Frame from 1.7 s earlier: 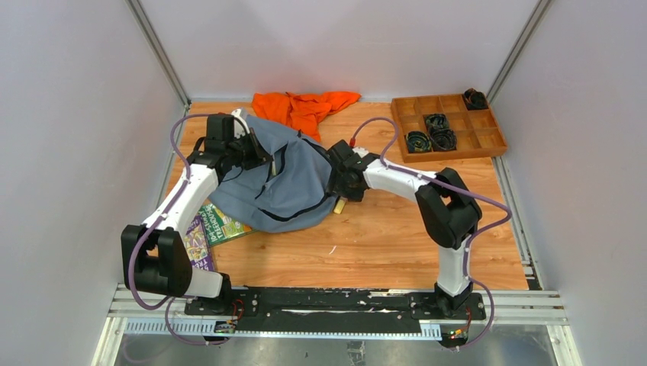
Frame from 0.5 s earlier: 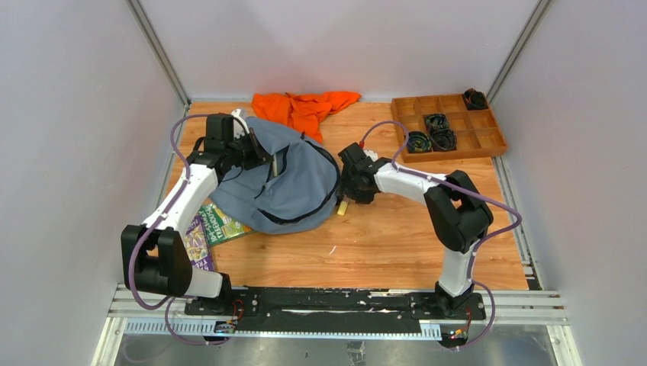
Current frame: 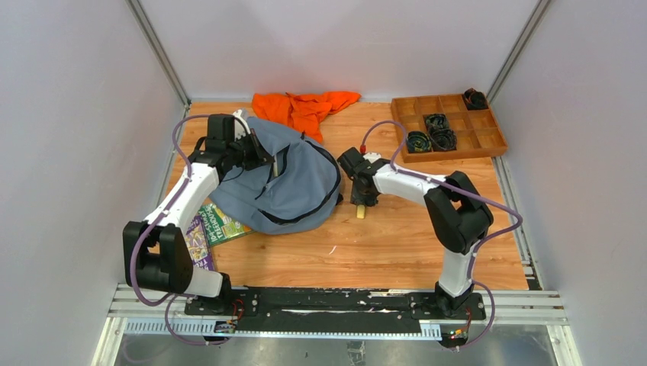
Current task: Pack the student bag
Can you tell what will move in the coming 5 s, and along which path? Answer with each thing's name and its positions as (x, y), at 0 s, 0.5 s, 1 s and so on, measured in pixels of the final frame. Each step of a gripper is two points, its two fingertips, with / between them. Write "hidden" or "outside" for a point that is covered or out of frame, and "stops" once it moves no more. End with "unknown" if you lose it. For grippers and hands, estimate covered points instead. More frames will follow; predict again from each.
blue-grey backpack: (276, 179) (276, 179) (276, 179) (276, 178) (276, 178) (276, 178) (276, 179) (275, 180) (271, 179) (270, 178) (258, 161)
yellow highlighter: (361, 205) (332, 186) (304, 175) (275, 173) (273, 164) (274, 163) (275, 166) (275, 170) hidden hidden hidden
robot's left gripper: (274, 159)/(274, 159) (275, 158)/(275, 158) (275, 157)/(275, 157) (273, 156)/(273, 156) (270, 157)/(270, 157) (271, 158)/(271, 158) (272, 159)/(272, 159) (275, 159)/(300, 160) (315, 191)/(340, 201) (321, 190)/(322, 190) (273, 136)/(274, 136)
robot's right gripper: (359, 203)/(365, 204) (348, 186)/(355, 187) (288, 187)/(294, 186) (271, 174)/(276, 174) (263, 157)/(270, 158) (270, 164)/(282, 166) (296, 164)/(311, 163) (364, 185)/(380, 189) (391, 176)/(409, 182) (390, 183)/(407, 188) (360, 190)/(376, 192)

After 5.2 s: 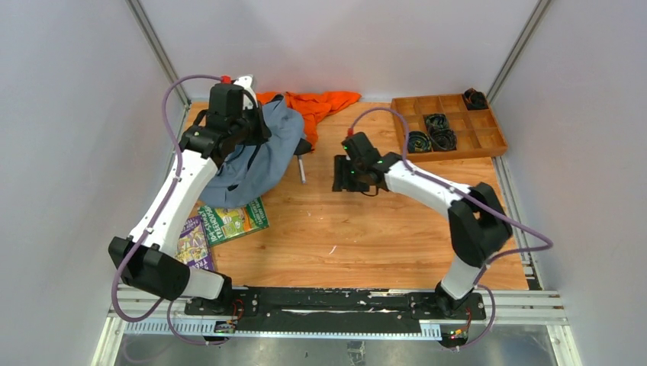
blue-grey backpack: (251, 155) (241, 155) (237, 156) (238, 157) (243, 155) (288, 171) (306, 191) stops
white and blue marker pen: (301, 170) (301, 170) (301, 170) (319, 181) (350, 200) (386, 204) (399, 212) (415, 212) (416, 211) (415, 211) (410, 208)
robot's left gripper: (269, 132)/(269, 132) (253, 134)/(254, 134) (243, 139)/(244, 139) (242, 140)/(243, 140) (257, 131)/(258, 131) (314, 144)/(314, 144) (331, 165)/(344, 168) (295, 151)/(317, 156) (287, 156)/(310, 162) (283, 157)/(307, 163) (283, 160)/(307, 166)
robot's right gripper: (334, 189)/(349, 189) (301, 175)/(315, 173) (301, 174)/(313, 172) (310, 174)/(312, 174) (350, 201)/(352, 200) (391, 209)/(393, 209) (400, 207)/(402, 208) (397, 197)/(399, 197) (411, 204)/(434, 210) (409, 213)/(420, 215) (412, 212)/(412, 212)

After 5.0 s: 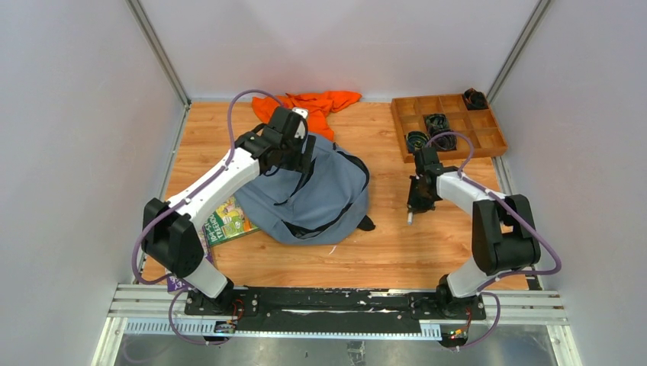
white and blue marker pen: (410, 208) (403, 199) (382, 195) (365, 178) (323, 191) (314, 181) (304, 170) (303, 176) (303, 179) hidden hidden
robot's left gripper: (283, 160)/(307, 165) (285, 164)/(308, 170) (290, 168)/(309, 173) (294, 172)/(299, 173) (293, 169)/(293, 169) (295, 167)/(295, 167) (295, 168)/(295, 168) (292, 166)/(298, 167) (285, 167)/(293, 168) (273, 195)/(285, 196) (273, 201)/(286, 202)
robot's right gripper: (412, 211)/(412, 211) (404, 204)/(404, 204) (383, 199)/(384, 199) (366, 182)/(366, 182) (325, 195)/(325, 195) (306, 185)/(306, 185) (294, 165)/(298, 167) (306, 175)/(312, 177) (315, 173)/(315, 173) (294, 169)/(294, 169) (302, 173)/(302, 173)

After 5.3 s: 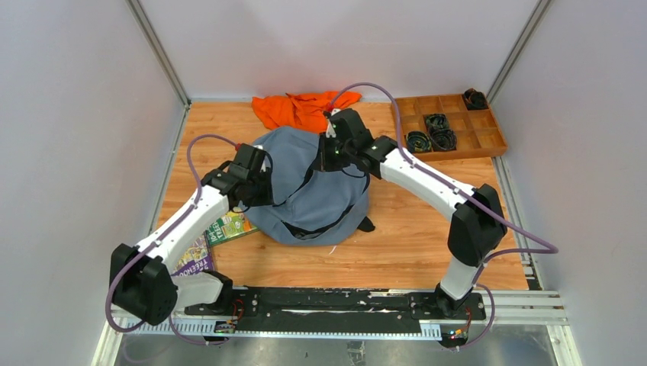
robot's left gripper: (263, 202)/(273, 200) (267, 205)/(279, 205) (272, 203)/(280, 203) (281, 186)/(281, 186) (266, 185)/(281, 184) (265, 206)/(282, 202) (272, 207)/(284, 196) (278, 203)/(287, 192) (277, 204)/(284, 194) (281, 199)/(281, 198) (294, 183)/(294, 183)
robot's right gripper: (313, 168)/(313, 168) (318, 179)/(319, 179) stops

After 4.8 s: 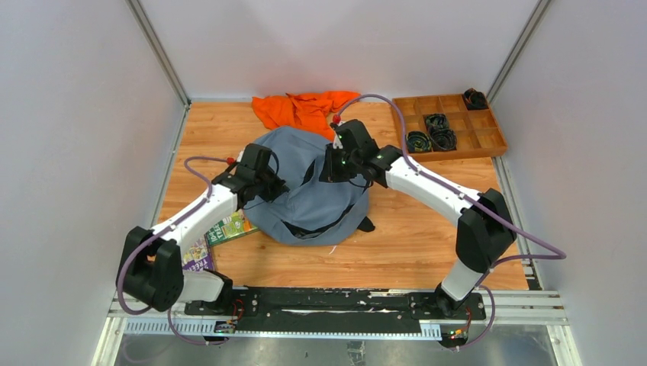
robot's left gripper: (287, 188)/(287, 187) (304, 179)/(306, 178) (287, 174)/(295, 170) (284, 192)/(294, 188) (286, 201)/(295, 198) (285, 200)/(295, 197) (290, 195)/(305, 194) (299, 197)/(310, 196) (305, 197)/(305, 197) (302, 195)/(303, 195) (300, 202)/(301, 202)
robot's right gripper: (320, 179)/(322, 178) (319, 178)/(321, 178) (310, 176)/(315, 176) (302, 179)/(311, 178) (301, 183)/(307, 182) (299, 183)/(307, 182) (303, 184)/(303, 184) (303, 182)/(303, 182) (303, 181)/(303, 181) (305, 176)/(305, 176) (315, 160)/(315, 160)

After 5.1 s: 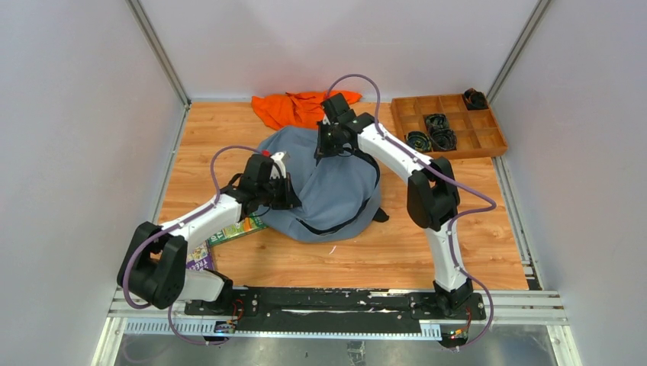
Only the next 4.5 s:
blue-grey backpack: (318, 185) (318, 186) (318, 186) (314, 186) (314, 186) (315, 185) (323, 183) (327, 169) (326, 166) (326, 172)
robot's left gripper: (301, 204)/(301, 204) (297, 206)/(297, 206) (297, 205)/(297, 205) (274, 186)/(291, 183) (231, 201)/(247, 190) (253, 196)/(266, 185) (264, 185)/(267, 182) (272, 141)/(272, 141) (253, 161)/(271, 154) (220, 202)/(241, 192)
robot's right gripper: (316, 156)/(316, 156) (326, 137)/(326, 137) (330, 141)/(330, 141) (364, 135)/(384, 138) (377, 190)/(396, 196) (369, 196)/(370, 196) (374, 194)/(374, 194) (378, 184)/(378, 184) (362, 194)/(380, 197) (347, 170)/(367, 169)

